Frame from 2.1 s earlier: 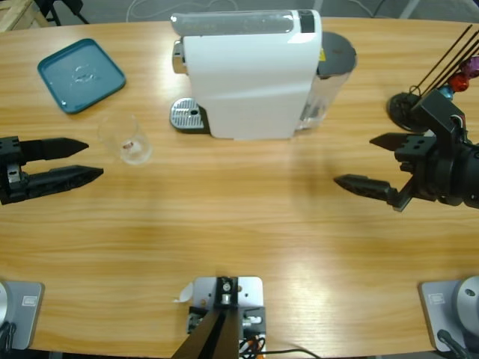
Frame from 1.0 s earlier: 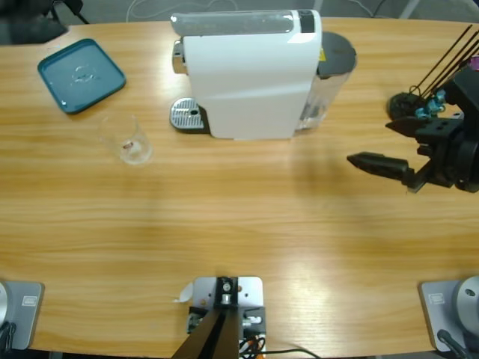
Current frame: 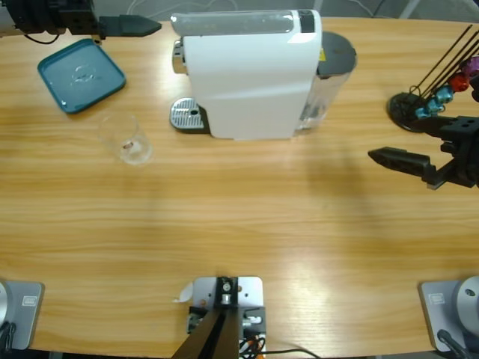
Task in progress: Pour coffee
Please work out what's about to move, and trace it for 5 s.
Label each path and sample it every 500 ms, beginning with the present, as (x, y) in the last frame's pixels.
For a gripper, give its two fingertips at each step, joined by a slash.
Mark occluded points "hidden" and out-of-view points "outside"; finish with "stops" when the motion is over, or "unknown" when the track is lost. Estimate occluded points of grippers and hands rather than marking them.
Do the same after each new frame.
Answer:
silver coffee machine lever: (232, 23) (232, 23) (232, 23) (245, 20) (267, 15) (284, 10) stops
robot's left gripper: (137, 19)/outside (144, 12)/outside (149, 15)/outside (146, 1)/(146, 1) outside outside outside outside outside outside outside
robot's right gripper: (389, 155)/(429, 128) (389, 155)/(429, 128) (389, 155)/(429, 128) (389, 155)/(429, 128) (390, 154)/(429, 128) (405, 152)/(454, 122) outside outside (478, 63)/outside outside (474, 70)/outside

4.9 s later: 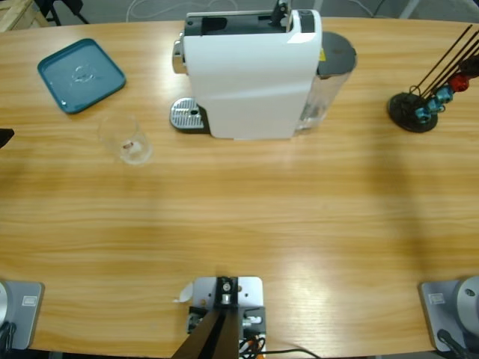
purple coffee capsule: (471, 67) (470, 65) (470, 65) (470, 66) (471, 66) (471, 67) (472, 69) (472, 70) hidden (373, 110) (200, 77)
robot's right gripper: (476, 67)/outside outside outside (468, 70)/outside (477, 66)/outside (477, 71)/outside outside outside outside (406, 107)/(406, 107) (212, 67)/(212, 67)

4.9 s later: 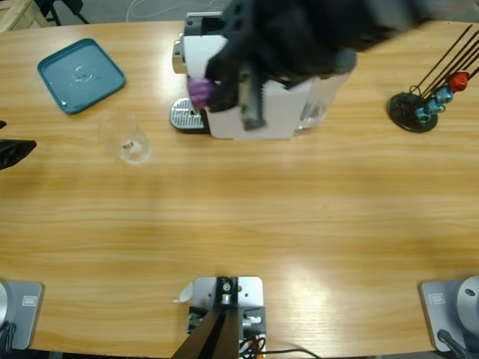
silver coffee machine lever: hidden (284, 10) (284, 10) (284, 10) (284, 10) (284, 10) (284, 10) (284, 10) (284, 10) (281, 10) (275, 10)
purple coffee capsule: (201, 92) (195, 16) (200, 14) (205, 11) (205, 15) hidden hidden hidden hidden hidden hidden
robot's right gripper: (221, 79)/(221, 79) (214, 7)/(214, 7) (215, 7)/(215, 7) (224, 3)/(224, 3) (220, 19)/outside (219, 20)/outside outside outside outside outside outside

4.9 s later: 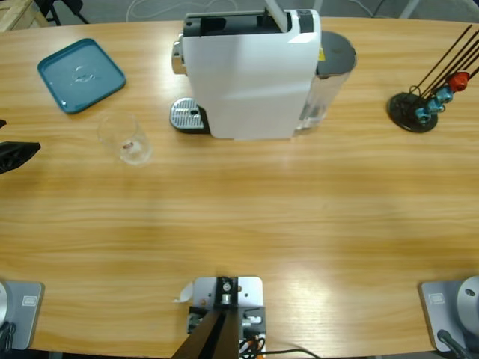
silver coffee machine lever: (275, 10) hidden hidden hidden hidden hidden (232, 23) stops
robot's left gripper: outside outside outside outside outside outside outside (23, 104)/(59, 127) (68, 136)/(105, 156) (100, 130)/(137, 146) (113, 136)/(131, 144)
robot's right gripper: outside outside outside (193, 0)/(193, 0) (195, 11)/(195, 11) (196, 25)/(196, 25) (190, 43)/outside (337, 107)/(386, 50) (371, 187)/(407, 128) (376, 208)/(408, 149) (377, 209)/(409, 151)

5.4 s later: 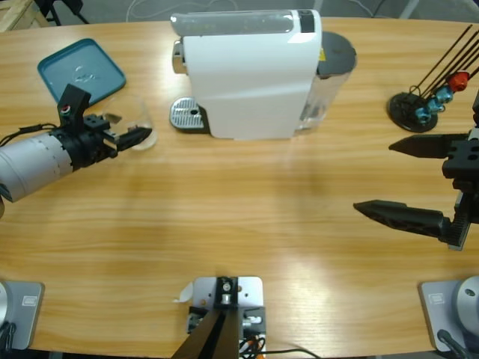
clear glass cup: (131, 123) (152, 112) (173, 102) (179, 99) stops
robot's left gripper: (117, 119)/(135, 129) (147, 96)/(165, 105) (161, 95)/(178, 105) (160, 89)/(195, 109) (157, 93)/(191, 113) (117, 113)/(152, 137) outside outside outside outside outside
robot's right gripper: (382, 208)/(414, 149) (406, 203)/(437, 145) (423, 207)/(454, 148) (434, 212)/(463, 152) (434, 212)/(464, 152) (438, 206)/(467, 145) (441, 192)/(459, 152) (421, 17)/(421, 17) outside outside outside

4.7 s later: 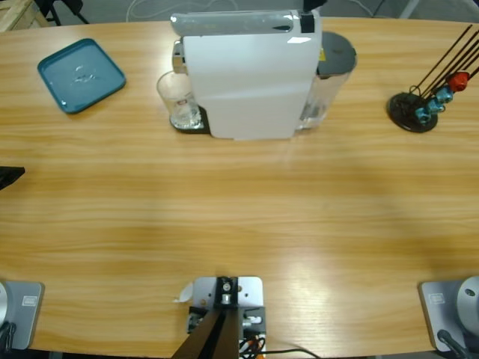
robot's right gripper: outside outside outside (320, 2)/(320, 2) (321, 3)/(321, 3) outside outside outside (299, 11)/outside (308, 7)/outside (321, 15)/outside

